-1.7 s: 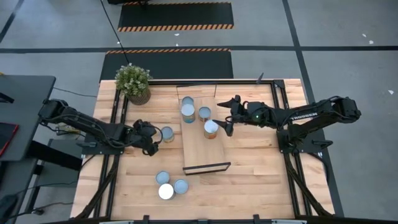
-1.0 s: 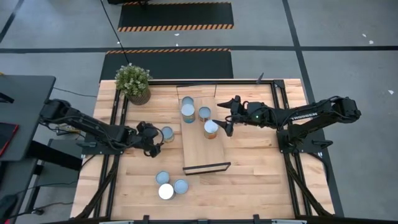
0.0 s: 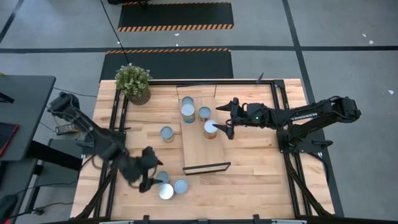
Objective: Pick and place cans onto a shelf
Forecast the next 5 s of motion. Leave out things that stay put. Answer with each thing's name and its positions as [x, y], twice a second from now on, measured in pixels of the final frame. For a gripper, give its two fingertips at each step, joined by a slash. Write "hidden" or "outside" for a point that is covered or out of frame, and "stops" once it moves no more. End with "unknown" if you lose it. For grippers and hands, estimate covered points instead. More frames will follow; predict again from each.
red-labelled can: [163, 178] [163, 178] [163, 178] [163, 177] [165, 174] [167, 170] [166, 163] [165, 156] [170, 161] [179, 145] [183, 124]
robot's left gripper: [163, 165]/[163, 182] [155, 182]/[159, 200] [146, 173]/[153, 187] [151, 171]/[157, 185] [157, 169]/[163, 184] [163, 163]/[169, 178] [160, 161]/[164, 172] [161, 150]/[165, 162] [171, 158]/[169, 173] [179, 140]/[178, 154] [180, 117]/[185, 126]

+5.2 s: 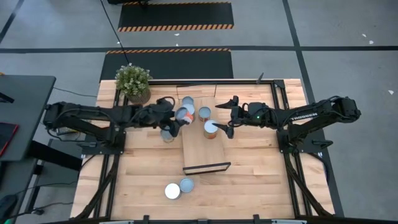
red-labelled can: [184, 115] [184, 116] [184, 116] [181, 117] [172, 113] [167, 111] [169, 112] [175, 120] [185, 136] [190, 150] [191, 150]
robot's left gripper: [180, 115]/[186, 122] [180, 115]/[186, 122] [180, 115]/[186, 122] [179, 117]/[183, 127] [164, 108]/[171, 117] [163, 107]/[170, 115] [165, 110]/[171, 118] [172, 117]/[176, 126] [183, 133]/[185, 143] [187, 144]/[188, 155] [190, 141]/[190, 157]

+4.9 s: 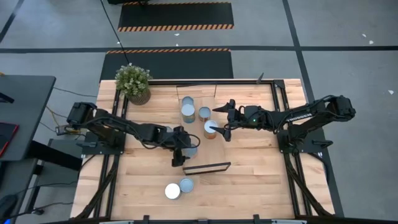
green-labelled can: [167, 134] [167, 134] [167, 134] [167, 134] [167, 134] [167, 134] [171, 129] [180, 121] [193, 117] [197, 118] [198, 118]
robot's left gripper: [190, 142]/[190, 158] [185, 134]/[186, 151] [166, 131]/[172, 146] [154, 135]/[163, 146] [162, 129]/[169, 140] [164, 128]/[171, 139] [167, 125]/[173, 135] [176, 110]/[183, 121] [193, 110]/[201, 121] [195, 110]/[202, 123] [196, 111]/[203, 124]
robot's right gripper: [209, 127]/[212, 110] [209, 127]/[212, 110] [209, 127]/[212, 111] [209, 127]/[212, 111] [209, 127]/[212, 111] [209, 127]/[212, 111] [210, 125]/[214, 109] [209, 122]/[215, 104] [199, 127]/[205, 109] [193, 125]/[198, 109] [193, 124]/[198, 110]

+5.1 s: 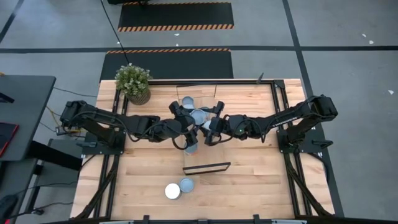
green-labelled can: [198, 118] [198, 118] [198, 117] [205, 120] [216, 135] [220, 142] [219, 145] [218, 148] [215, 148] stops
robot's left gripper: [196, 110]/[203, 124] [197, 111]/[203, 124] [197, 109]/[204, 126] [191, 109]/[198, 126] [182, 115]/[189, 131] [178, 122]/[184, 137] [174, 129]/[179, 143] [174, 131]/[179, 145] stops
robot's right gripper: [193, 124]/[198, 110] [194, 123]/[198, 110] [194, 124]/[198, 110] [201, 124]/[205, 110] [214, 145]/[214, 131] [221, 150]/[220, 136] [218, 153]/[217, 139] [217, 156]/[214, 143] [212, 157]/[211, 144] [214, 157]/[213, 141] [218, 155]/[217, 139]

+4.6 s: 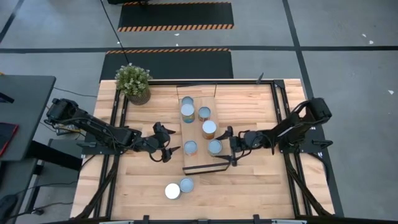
robot's left gripper: [175, 132]/[180, 147] [175, 132]/[180, 147] [177, 133]/[182, 147] [179, 134]/[184, 148] [182, 136]/[187, 149] [180, 137]/[184, 151] [179, 144]/[179, 159] [166, 168]/[166, 183] [161, 182]/[164, 200] [150, 195]/[155, 212] [159, 190]/[164, 206]
robot's right gripper: [215, 156]/[213, 140] [219, 154]/[218, 139] [219, 149]/[220, 134] [217, 148]/[220, 133] [216, 147]/[220, 132] [219, 141]/[223, 127] [222, 138]/[226, 123] [223, 136]/[227, 121] [223, 138]/[227, 122] stops

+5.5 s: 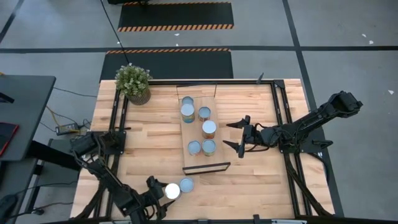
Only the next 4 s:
tall can with shiny lid: [173, 191] [170, 190] [164, 182] [165, 158] [175, 147] [184, 136] [186, 128] stops
robot's left gripper: [169, 185]/[175, 201] [173, 184]/[178, 198] [163, 178]/[167, 191] [165, 146]/[172, 158] [177, 131]/[181, 145] [187, 128]/[188, 143] [192, 119]/[190, 132] [187, 117]/[188, 129] [190, 123]/[191, 134]

